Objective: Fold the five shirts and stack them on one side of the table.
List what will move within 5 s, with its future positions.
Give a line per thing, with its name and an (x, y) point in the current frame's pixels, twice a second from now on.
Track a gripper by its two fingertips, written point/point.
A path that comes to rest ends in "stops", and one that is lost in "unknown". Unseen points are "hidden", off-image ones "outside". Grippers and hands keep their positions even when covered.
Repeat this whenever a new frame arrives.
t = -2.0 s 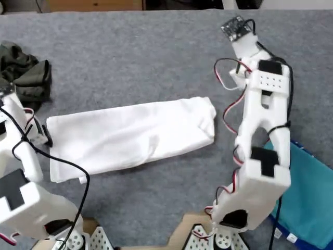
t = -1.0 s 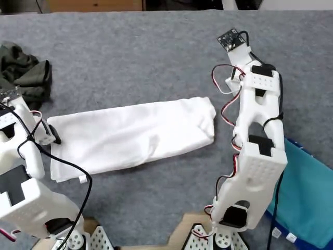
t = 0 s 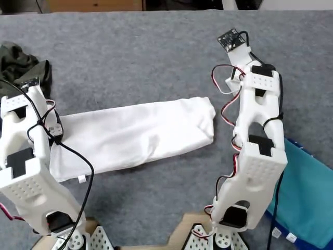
white shirt: (130, 136) (130, 136) (130, 136) (130, 136) (130, 136) (131, 136) (135, 133) (148, 132) (163, 130) (171, 129) (171, 129)
left gripper: (59, 143)/(52, 146) (61, 142)/(52, 145) (62, 144)/(47, 147) (62, 143)/(49, 146) (62, 144)/(53, 146) (63, 141)/(59, 143) (76, 126)/(72, 128) (121, 119)/(117, 121) (169, 118)/(165, 118) (195, 123)/(191, 122) (188, 120)/(184, 120)
right gripper: (242, 102)/(248, 99) (244, 101)/(250, 99) (245, 101)/(250, 99) (245, 101)/(250, 99) (245, 101)/(250, 99) (248, 99)/(253, 97) (267, 92)/(273, 92) (294, 100)/(300, 101) stops

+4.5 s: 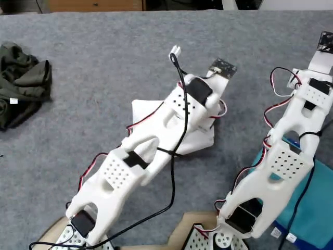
left gripper: (195, 123)/(191, 122) (188, 120)/(184, 120) (181, 118)/(177, 118) (174, 116)/(170, 116) (188, 127)/(184, 127) (203, 138)/(198, 137) (198, 127)/(193, 127) (165, 109)/(159, 110) (149, 95)/(142, 96) (119, 86)/(112, 87) (92, 107)/(86, 109)
right gripper: (293, 99)/(299, 101) (294, 99)/(300, 101) (294, 99)/(300, 100) (295, 98)/(300, 100) (295, 98)/(300, 100) (295, 98)/(300, 100) (295, 98)/(300, 100) (295, 98)/(300, 100) (293, 97)/(298, 99) (249, 90)/(255, 89) (189, 99)/(195, 96)

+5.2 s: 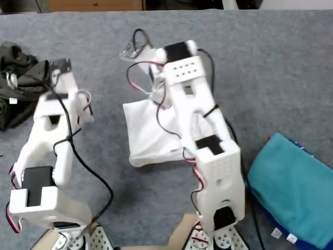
right gripper: (168, 108)/(174, 105) (181, 119)/(188, 115) (195, 131)/(202, 126) (201, 134)/(210, 129) (189, 112)/(199, 108) (205, 110)/(214, 106) (202, 102)/(211, 98) (196, 126)/(203, 123) (195, 123)/(201, 122) (193, 122)/(200, 122) (192, 126)/(200, 124)

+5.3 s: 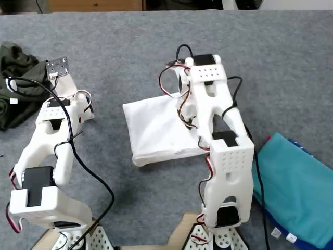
white shirt: (169, 126) (169, 126) (170, 125) (180, 119) (185, 118) (184, 118) (185, 118) (185, 118) (187, 118) (189, 118) (191, 118)
left gripper: (87, 120)/(81, 122) (87, 120)/(81, 122) (87, 120)/(81, 122) (87, 120)/(81, 122) (91, 119)/(85, 121) (113, 111)/(108, 112) (141, 107)/(135, 108) stops
right gripper: (190, 128)/(200, 126) (190, 128)/(199, 126) (195, 121)/(201, 121) (208, 111)/(214, 111) (216, 109)/(222, 109) (224, 106)/(234, 105) (222, 130)/(232, 129) (232, 124)/(241, 124) (231, 120)/(240, 121) (225, 120)/(233, 121) (218, 114)/(227, 116)

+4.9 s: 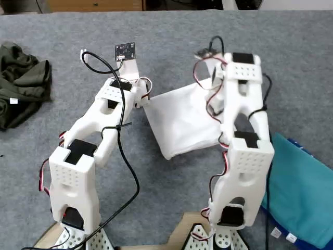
white shirt: (191, 118) (191, 118) (192, 118) (192, 118) (192, 118) (192, 118) (192, 118) (192, 117) (195, 115) (200, 113) (232, 120)
left gripper: (142, 107)/(136, 108) (142, 107)/(136, 108) (142, 107)/(136, 108) (143, 103)/(137, 104) (143, 101)/(137, 102) (141, 102)/(135, 104) (140, 104)/(134, 105) (139, 104)/(134, 105) (138, 104)/(133, 105) (137, 103)/(131, 104) (130, 101)/(124, 102)
right gripper: (217, 115)/(226, 116) (221, 114)/(231, 114) (216, 135)/(227, 135) (228, 122)/(238, 123) (235, 135)/(245, 135) (223, 142)/(234, 145) (209, 136)/(221, 143) (204, 131)/(212, 138) (209, 126)/(215, 130) (216, 119)/(221, 122) (251, 125)/(255, 128)

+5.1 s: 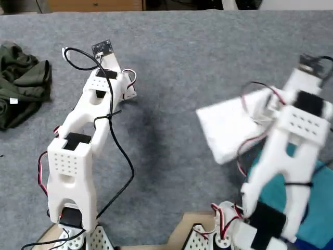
white shirt: (242, 122) (286, 166) (298, 181) (299, 186) (298, 187) (297, 187) stops
dark olive green shirt: (21, 85) (21, 85) (21, 85) (21, 85) (21, 85) (21, 85) (21, 85) (31, 87) (72, 107) (107, 132) (126, 142)
left gripper: (128, 100)/(122, 102) (128, 100)/(122, 101) (127, 99)/(122, 101) (97, 103)/(91, 103) (47, 109)/(41, 107) (6, 112)/(0, 108) (6, 104)/(2, 103) (26, 95)/(21, 97) (89, 117)/(84, 117) (122, 152)/(115, 155) (82, 129)/(70, 144)
right gripper: (262, 128)/(266, 131) (310, 174)/(312, 178) (324, 191)/(326, 196) (321, 192)/(324, 199) (314, 188)/(318, 196) (302, 184)/(308, 194) (276, 183)/(284, 190) (260, 183)/(268, 188) (259, 184)/(267, 188) (256, 182)/(265, 184) (243, 174)/(252, 173)

